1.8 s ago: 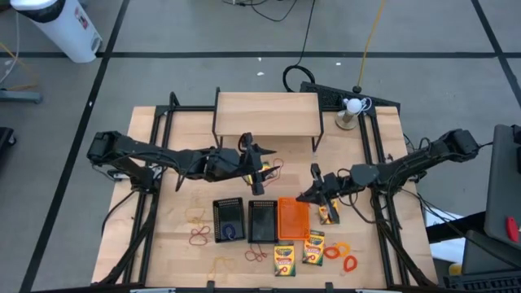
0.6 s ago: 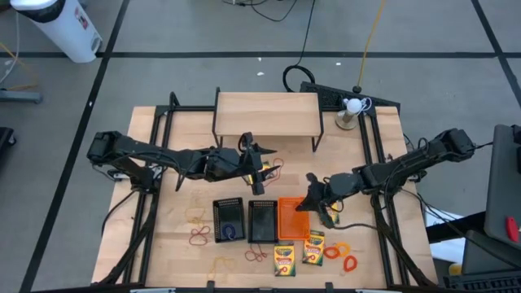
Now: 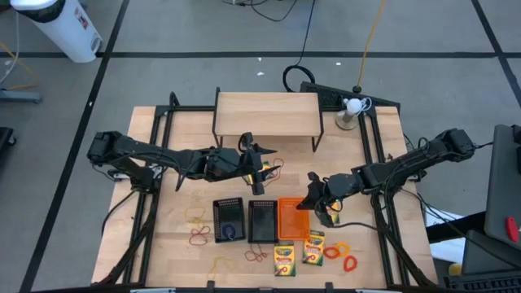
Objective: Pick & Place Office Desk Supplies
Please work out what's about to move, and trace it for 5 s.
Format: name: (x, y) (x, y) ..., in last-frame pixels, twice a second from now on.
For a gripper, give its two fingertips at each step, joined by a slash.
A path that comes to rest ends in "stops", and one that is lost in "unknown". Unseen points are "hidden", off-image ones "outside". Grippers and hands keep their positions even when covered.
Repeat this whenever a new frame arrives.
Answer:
robot's right gripper: (297, 208)/(297, 208) (298, 213)/(296, 205) (299, 214)/(297, 204) (300, 214)/(298, 207) (299, 216)/(297, 208) (296, 210)/(295, 205) (310, 202)/(309, 196) (319, 195)/(319, 190) (320, 202)/(320, 198) (322, 197)/(323, 194) (326, 195)/(328, 192)

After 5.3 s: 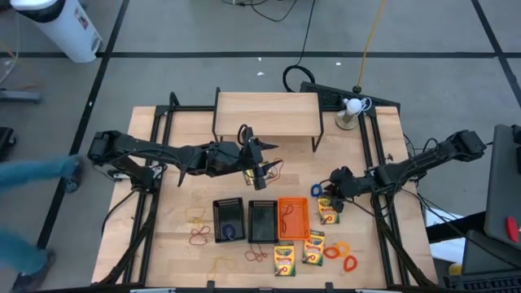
blue hair tie: (317, 190) (316, 190) (316, 190) (314, 190) (313, 188) (311, 187) (309, 185) (309, 184) (301, 188) (297, 176) (298, 174)
robot's left gripper: (278, 147)/(282, 160) (278, 147)/(282, 161) (278, 147)/(282, 161) (278, 147)/(282, 161) (278, 147)/(282, 161) (278, 147)/(282, 161) (278, 147)/(282, 161) (280, 146)/(284, 159) (282, 148)/(285, 161) (283, 158)/(286, 170) (288, 163)/(290, 175)
robot's right gripper: (322, 193)/(324, 189) (322, 188)/(324, 185) (318, 188)/(320, 185) (318, 187)/(320, 184) (315, 185)/(316, 185) (310, 183)/(310, 183) (315, 179)/(315, 179) (315, 177)/(315, 177) (303, 184)/(303, 184) (300, 171)/(300, 171) (302, 168)/(302, 168)

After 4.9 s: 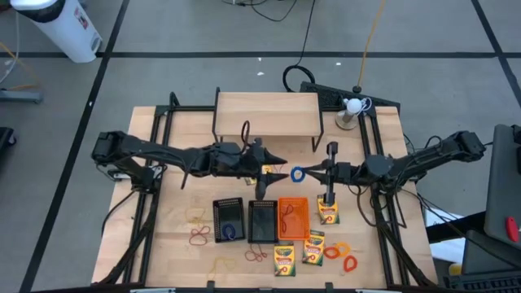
blue hair tie: (298, 174) (298, 174) (298, 174) (298, 174) (298, 176) (298, 176) (295, 174) (279, 177) (257, 188) (234, 204) (225, 217)
robot's left gripper: (287, 162)/(289, 175) (291, 166)/(292, 179) (293, 165)/(293, 177) (296, 159)/(297, 171) (296, 171)/(296, 172) (296, 175)/(296, 176) (296, 170)/(296, 170) (280, 168)/(280, 169) (254, 187)/(254, 187) (230, 202)/(230, 202) (224, 212)/(224, 213)
robot's right gripper: (302, 169)/(302, 169) (303, 170)/(303, 170) (303, 170)/(303, 170) (302, 170)/(302, 170) (302, 170)/(302, 170) (302, 176)/(302, 169) stops

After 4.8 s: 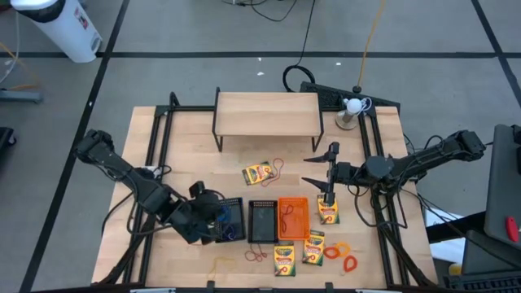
blue hair tie: (223, 213) (229, 223) (234, 230) stops
robot's left gripper: (225, 211)/(225, 211) (222, 213)/(224, 218) (216, 206)/(219, 215) (188, 210)/(192, 219) (187, 214)/(190, 222) (191, 214)/(194, 222) (192, 214)/(195, 222) (193, 215)/(196, 223) (193, 215)/(196, 223) (191, 217)/(193, 223) (195, 220)/(195, 220)

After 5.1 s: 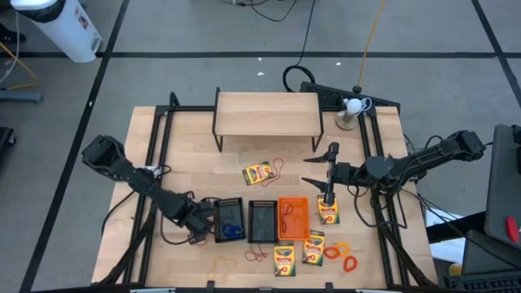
yellow rubber band: hidden hidden hidden (282, 177) (285, 180) (287, 182) (287, 182) (292, 185) stops
robot's left gripper: (196, 219)/(196, 219) (194, 208)/(194, 208) (228, 191)/(228, 191) (280, 179)/(280, 179) (285, 184)/(285, 184) (286, 184)/(286, 184) (286, 183)/(286, 183) (290, 187)/(290, 187) stops
robot's right gripper: (302, 177)/(304, 161) (302, 177)/(304, 161) (302, 177)/(304, 161) (303, 184)/(303, 167) (298, 185)/(297, 169) (296, 186)/(295, 169) (297, 187)/(296, 170) (297, 189)/(295, 173) (297, 189)/(295, 173) (295, 181)/(295, 180) (295, 181)/(295, 181)

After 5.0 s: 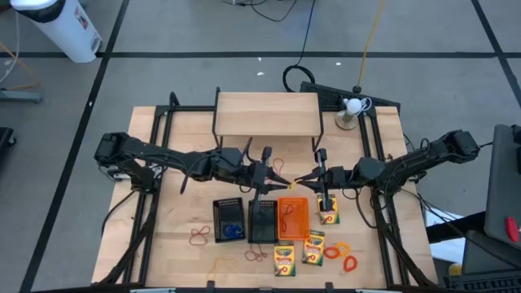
yellow rubber band: (293, 186) (295, 184) (297, 185) (298, 200) (298, 208) (297, 211) stops
robot's left gripper: (292, 185)/(291, 187) (292, 176)/(291, 188) (280, 174)/(278, 191) (276, 175)/(276, 191) (276, 174)/(276, 191) (276, 174)/(276, 191) (276, 174)/(276, 191) (276, 174)/(276, 190) (274, 173)/(274, 190) (261, 155)/(265, 169) (265, 156)/(271, 166)
robot's right gripper: (295, 181)/(295, 180) (295, 181)/(295, 181) (299, 175)/(299, 175) (298, 194)/(298, 194) (302, 205)/(302, 205) (297, 206)/(297, 206) (300, 215)/(297, 207) (293, 195)/(291, 184) (305, 178)/(306, 169) (303, 174)/(304, 165) (305, 170)/(305, 160)

